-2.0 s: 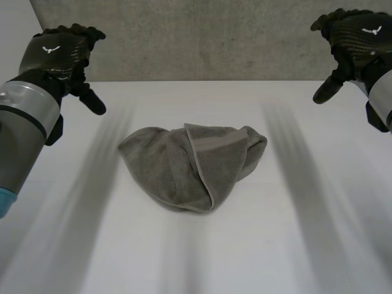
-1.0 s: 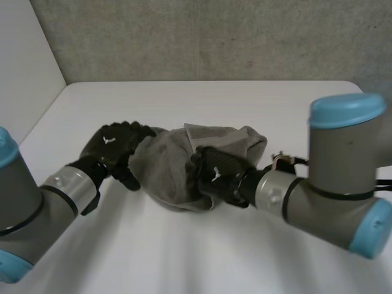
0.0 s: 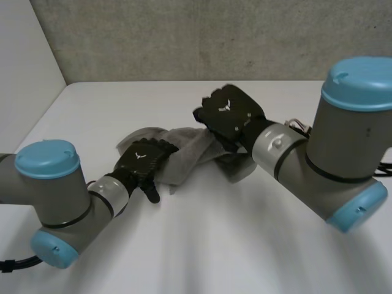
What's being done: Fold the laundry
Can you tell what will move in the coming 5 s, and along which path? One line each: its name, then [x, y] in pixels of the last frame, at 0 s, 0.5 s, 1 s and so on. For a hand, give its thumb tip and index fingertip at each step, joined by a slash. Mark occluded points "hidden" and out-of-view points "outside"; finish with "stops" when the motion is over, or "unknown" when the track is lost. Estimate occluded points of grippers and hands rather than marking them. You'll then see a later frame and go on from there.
grey towel: [190, 153] [187, 140] [193, 76] [188, 127] [194, 154] [192, 166] [190, 169] [192, 172] [193, 176] stops
left robot hand: [156, 200]/[177, 149] [158, 158]/[170, 131] [147, 52]/[156, 28] [142, 132]/[155, 105] [139, 152]/[153, 123] [137, 156]/[150, 125] [133, 162]/[148, 130] [129, 176]/[146, 142] [124, 191]/[144, 155] [120, 200]/[140, 168] [120, 200]/[138, 172]
right robot hand: [211, 133]/[196, 116] [242, 120]/[229, 104] [267, 41]/[257, 25] [247, 141]/[231, 120] [255, 190]/[240, 151] [236, 222]/[221, 176] [237, 219]/[223, 178] [263, 198]/[253, 171] [289, 178]/[282, 163] [299, 173]/[293, 164] [297, 175]/[291, 167]

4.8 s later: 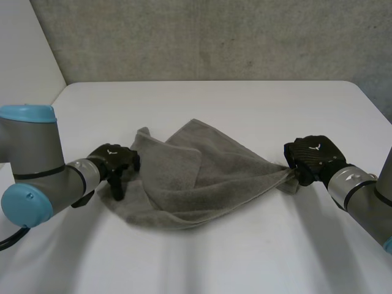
grey towel: [193, 179] [193, 179] [199, 153] [205, 127] [211, 101] [207, 47] [205, 64] [202, 139] [195, 137] [189, 130] [181, 124]
left robot hand: [119, 198]/[137, 168] [122, 203]/[140, 178] [90, 152]/[106, 132] [58, 100]/[71, 87] [26, 49]/[37, 42] outside outside [88, 124]/[95, 118] [61, 99]/[68, 93] [59, 70]/[67, 65] [60, 55]/[67, 49]
right robot hand: [297, 175]/[291, 167] [296, 176]/[291, 167] [325, 131]/[318, 122] [353, 87]/[345, 78] [381, 43]/[372, 33] outside outside [280, 172]/[267, 155] [286, 190]/[274, 161] [262, 198]/[250, 161] [257, 179]/[249, 154]

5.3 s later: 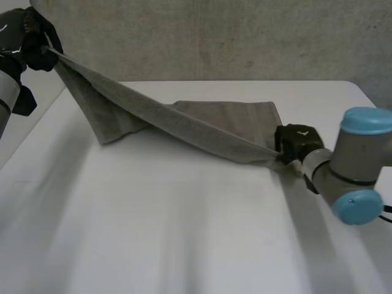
grey towel: [178, 121] [189, 134] [221, 154] [222, 151] [222, 150] [222, 152] [245, 155] [264, 159] [226, 161] [226, 165] [225, 165]
left robot hand: [54, 58]/[61, 52] [58, 104]/[64, 99] [72, 147]/[79, 142] [100, 129]/[104, 111] [114, 142]/[121, 96] [122, 158]/[135, 101] [124, 166]/[139, 103] [123, 165]/[138, 102] [145, 159]/[161, 98] [174, 164]/[194, 105] [164, 156]/[181, 94]
right robot hand: [281, 159]/[278, 150] [320, 155]/[316, 146] [359, 126]/[352, 118] [316, 116]/[305, 95] [316, 134]/[302, 103] [323, 165]/[312, 138] outside outside [213, 152]/[196, 129] [260, 172]/[237, 141] [251, 180]/[239, 160]

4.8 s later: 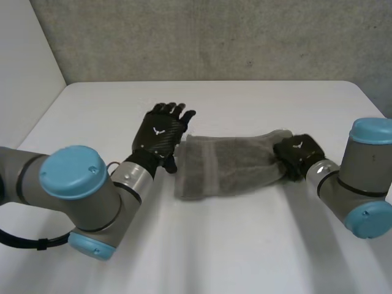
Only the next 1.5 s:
grey towel: [233, 165] [214, 164] [213, 167] [213, 168]
left robot hand: [174, 170]/[194, 112] [148, 135]/[162, 67] [167, 141]/[180, 76] [192, 167]/[204, 110]
right robot hand: [290, 176]/[276, 153] [193, 187]/[182, 170] [235, 165]/[222, 121] [248, 172]/[235, 122]

